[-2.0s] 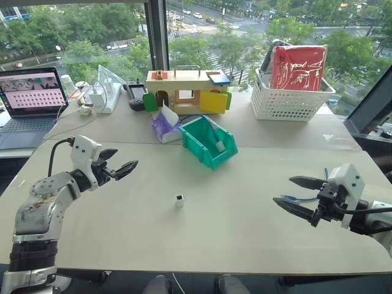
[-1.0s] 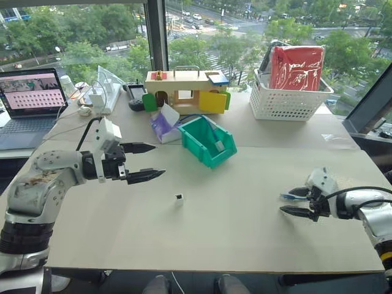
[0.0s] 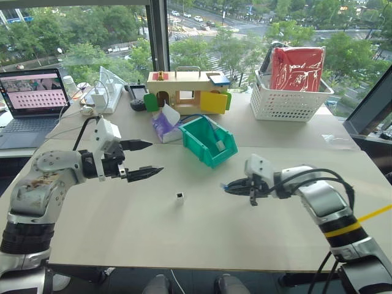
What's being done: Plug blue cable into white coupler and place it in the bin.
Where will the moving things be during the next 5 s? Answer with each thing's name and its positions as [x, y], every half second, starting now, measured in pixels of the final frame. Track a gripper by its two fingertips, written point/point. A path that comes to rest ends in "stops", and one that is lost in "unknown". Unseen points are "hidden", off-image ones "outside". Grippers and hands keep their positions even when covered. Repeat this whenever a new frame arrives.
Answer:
blue cable: [254, 191] [252, 193] [250, 194] [251, 194] [252, 194] [261, 190] [272, 187] [274, 187] [277, 186] [300, 176] [295, 127]
left gripper: [153, 143]/[164, 168] [183, 147]/[189, 173] [209, 159]/[210, 184] [219, 177]/[218, 200] [221, 190]/[220, 196] [231, 190]/[232, 193] [246, 188]/[247, 193] [250, 189]/[251, 194] [252, 190]/[254, 195] [227, 148]/[238, 170] [156, 149]/[175, 162]
right gripper: [225, 187]/[224, 190] [223, 178]/[219, 195] [234, 179]/[226, 201] [277, 186]/[259, 205] [288, 186]/[268, 203] [280, 189]/[265, 201] [256, 183]/[251, 191] [253, 183]/[251, 190] [256, 185]/[255, 192] [279, 173]/[277, 180] [271, 141]/[270, 146]

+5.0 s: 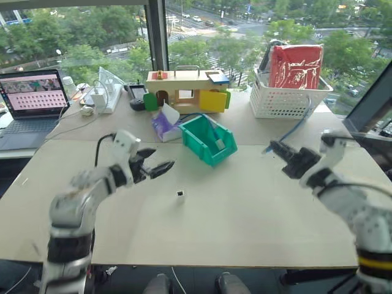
blue cable: [295, 127] [278, 110] [278, 111] [277, 112] [279, 113] [298, 118] [319, 120] [321, 114] [317, 107] [316, 105] [292, 136]
white coupler: [181, 197] [186, 195] hidden hidden [196, 192] [213, 192] [218, 196] [216, 197] [216, 197] [217, 196] [218, 192]
left gripper: [156, 149]/[175, 162] [164, 190]/[186, 202] [174, 191]/[190, 200] [183, 193]/[194, 198] [197, 191]/[202, 194] [219, 190]/[222, 199] [224, 194]/[225, 205] [222, 186]/[225, 206] [215, 187]/[225, 208] [216, 190]/[223, 201] [219, 190]/[222, 197]
right gripper: [271, 141]/[270, 146] [257, 131]/[258, 136] [257, 132]/[258, 137] [258, 133]/[259, 138] [260, 133]/[261, 138] [273, 137]/[273, 143] [290, 139]/[290, 145] [292, 133]/[292, 139] [287, 129]/[288, 135] [285, 128]/[286, 134] [269, 153]/[269, 159]

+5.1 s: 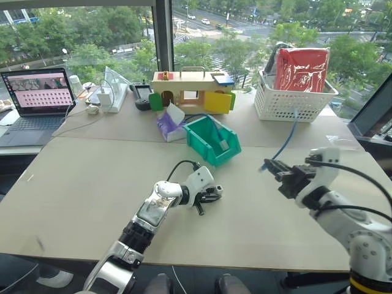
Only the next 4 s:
blue cable: [286, 143] [260, 155] [238, 167] [236, 167] [227, 165] [232, 168] [231, 170] [260, 155] [258, 102]
white coupler: [218, 191] [217, 194] [216, 197] [216, 197] [216, 199] [219, 203] [219, 205] [235, 185] [235, 137]
left gripper: [220, 190]/[222, 197] [218, 194]/[221, 200] [217, 197]/[221, 203] [217, 198]/[220, 204] [217, 200]/[220, 206] [219, 203]/[223, 209] [218, 205]/[222, 212] [215, 197]/[227, 209] [197, 180]/[212, 190]
right gripper: [265, 159]/[265, 165] [240, 170]/[242, 176] [222, 181]/[223, 186] [220, 183]/[222, 188] [216, 186]/[219, 192] [219, 190]/[222, 195] [219, 192]/[221, 198] [242, 173]/[243, 178] [241, 123]/[243, 129]

